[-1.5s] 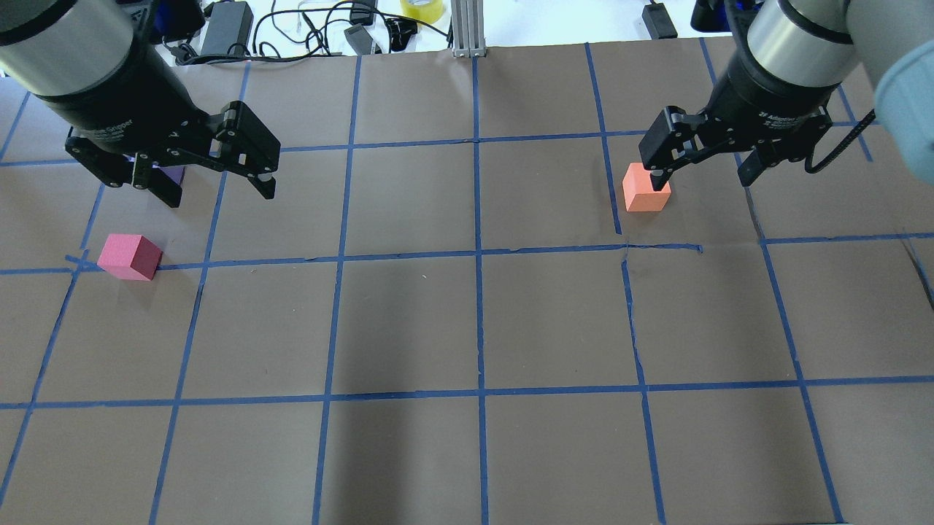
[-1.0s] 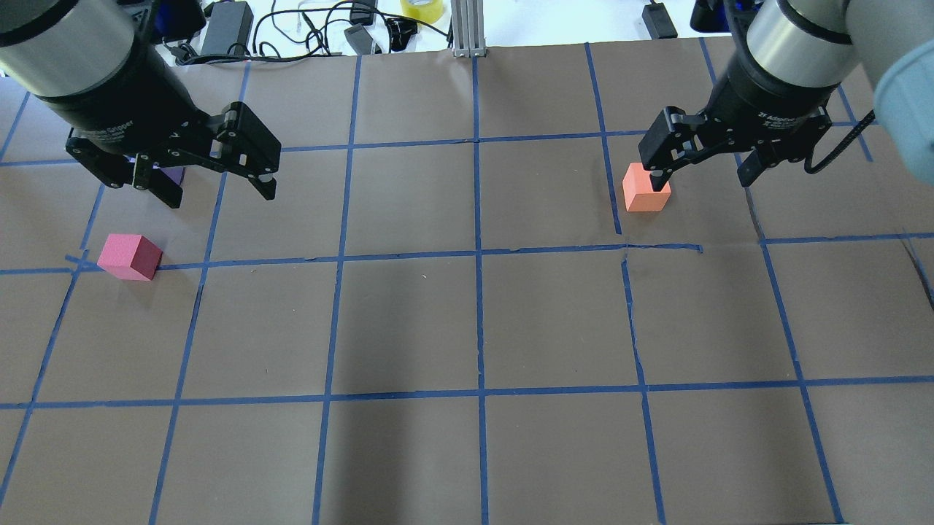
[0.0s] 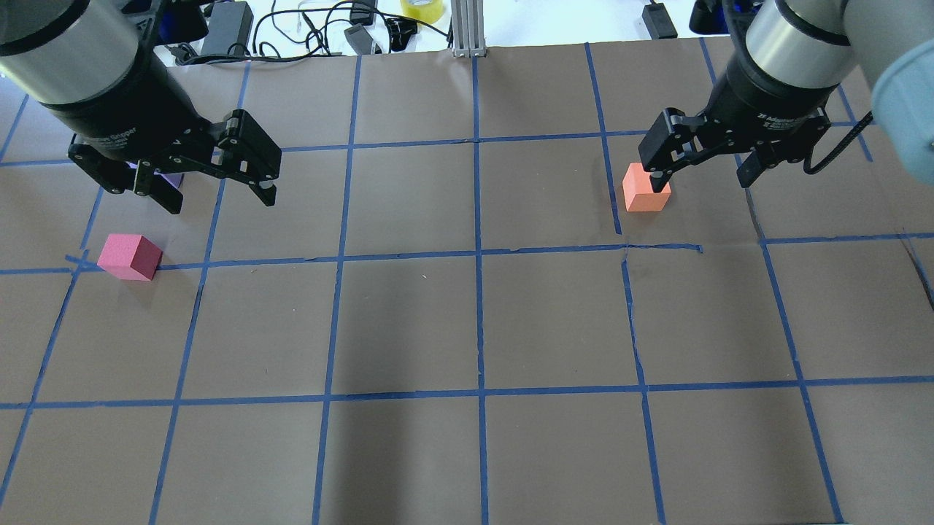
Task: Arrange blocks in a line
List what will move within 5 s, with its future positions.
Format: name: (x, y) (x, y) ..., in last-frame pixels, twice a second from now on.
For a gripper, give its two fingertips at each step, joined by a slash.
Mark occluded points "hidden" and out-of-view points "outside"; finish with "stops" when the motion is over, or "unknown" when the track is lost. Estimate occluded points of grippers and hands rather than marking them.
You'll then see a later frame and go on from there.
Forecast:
orange block: (647, 187) (647, 187) (647, 187) (647, 187) (647, 187) (647, 187) (647, 187) (647, 187) (647, 187) (645, 183) (609, 165)
robot's right gripper: (658, 184)/(738, 180) (658, 186)/(738, 182) (657, 183)/(738, 179) (658, 178)/(737, 174) (658, 174)/(732, 168) (633, 143)/(694, 136) (639, 151)/(693, 147) (628, 158)/(679, 157) (623, 176)/(672, 175) (629, 181)/(663, 181) (607, 157)/(637, 158)

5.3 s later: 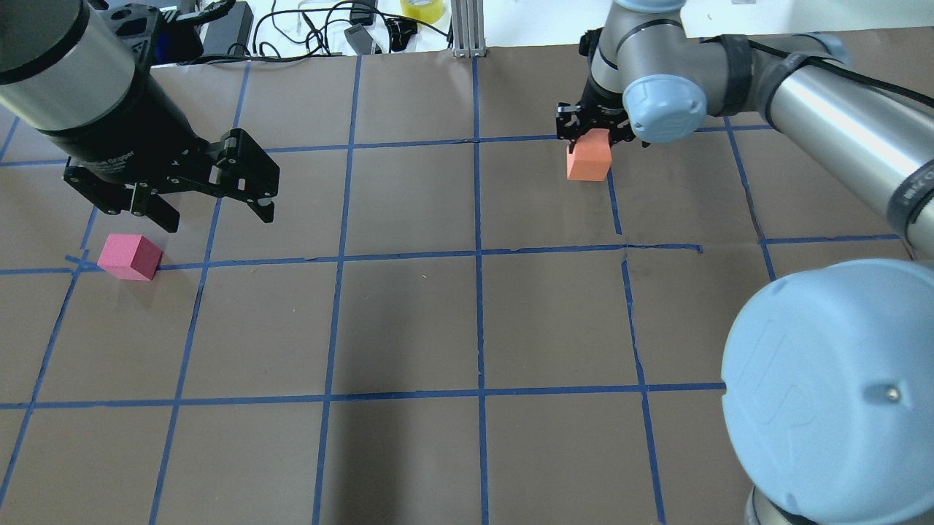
orange block: (588, 156) (484, 164) (464, 183) (459, 186) stops
robot's left gripper: (180, 223)/(267, 212) (176, 217)/(262, 208) (121, 209)/(201, 199) (50, 218)/(122, 211) (38, 193)/(102, 190) (87, 171)/(142, 168) (208, 161)/(259, 154) (311, 153)/(360, 142) (398, 161)/(445, 149) (422, 178)/(470, 168) (427, 177)/(475, 167)
robot's right gripper: (543, 146)/(573, 148) (464, 160)/(493, 159) (449, 182)/(478, 181) (443, 186)/(473, 184) (428, 176)/(477, 173) (460, 146)/(517, 144) (537, 135)/(603, 129) (594, 164)/(664, 157) (600, 166)/(672, 161) (611, 162)/(688, 156) (617, 165)/(695, 159)

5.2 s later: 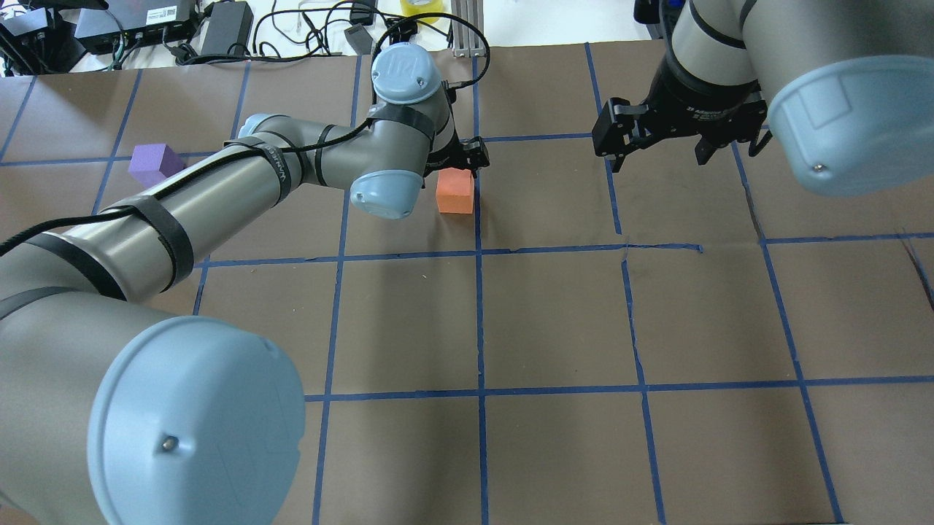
orange block: (455, 190) (450, 187) (410, 170) (287, 142) (169, 160) (120, 188) (136, 197) (144, 204) stops
robot's left gripper: (428, 182)/(476, 172) (435, 187)/(480, 179) (396, 162)/(421, 158) (260, 132)/(283, 127) (127, 158)/(150, 155) (108, 180)/(130, 178) (127, 191)/(147, 190) (138, 200)/(157, 199) (122, 200)/(160, 197) (85, 202)/(138, 195) (176, 178)/(247, 168)
robot's right gripper: (617, 164)/(696, 158) (617, 163)/(697, 157) (624, 175)/(706, 168) (642, 172)/(723, 165) stops

